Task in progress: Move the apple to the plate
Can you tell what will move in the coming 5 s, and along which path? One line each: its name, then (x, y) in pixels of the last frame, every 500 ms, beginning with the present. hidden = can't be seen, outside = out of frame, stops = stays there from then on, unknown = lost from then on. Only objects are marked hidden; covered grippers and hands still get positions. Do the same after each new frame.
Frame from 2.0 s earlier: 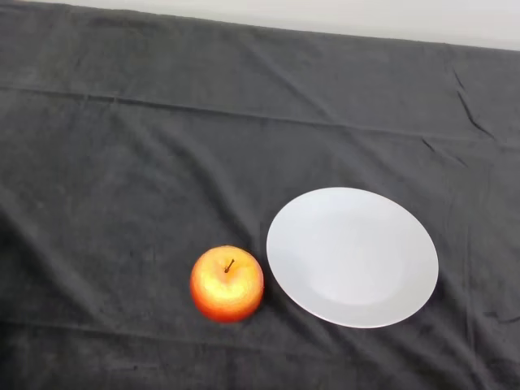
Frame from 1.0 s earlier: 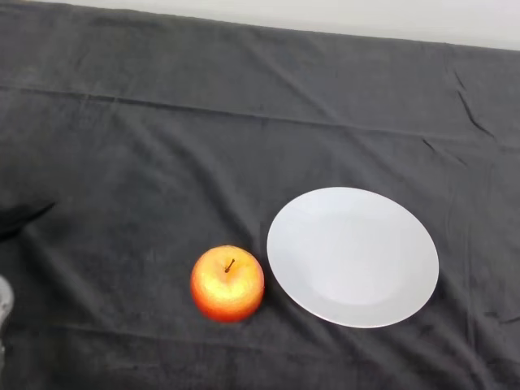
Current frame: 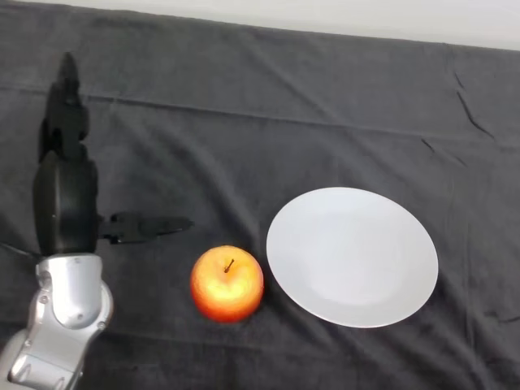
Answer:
red and yellow apple: (227, 284) (229, 286) (237, 297) (234, 314) (232, 282) (238, 296) (238, 285) (235, 281) (236, 233) (280, 185) (318, 231)
robot's left hand: (127, 154) (184, 196) (206, 202) (202, 230) (202, 220) (211, 268) (233, 282) (231, 294) (233, 246) (279, 201) (318, 244)

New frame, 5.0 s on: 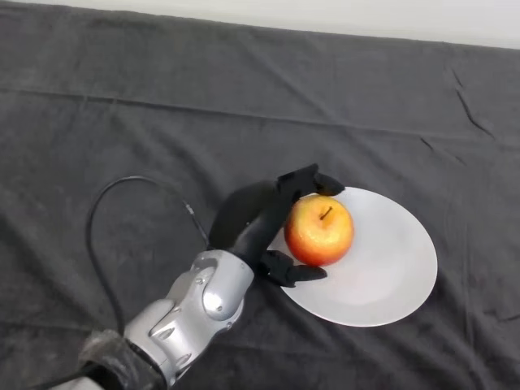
red and yellow apple: (318, 231) (340, 249) stops
robot's left hand: (318, 244) (333, 262) (333, 230) (308, 208) (251, 128) (163, 90) (77, 73) outside outside outside outside

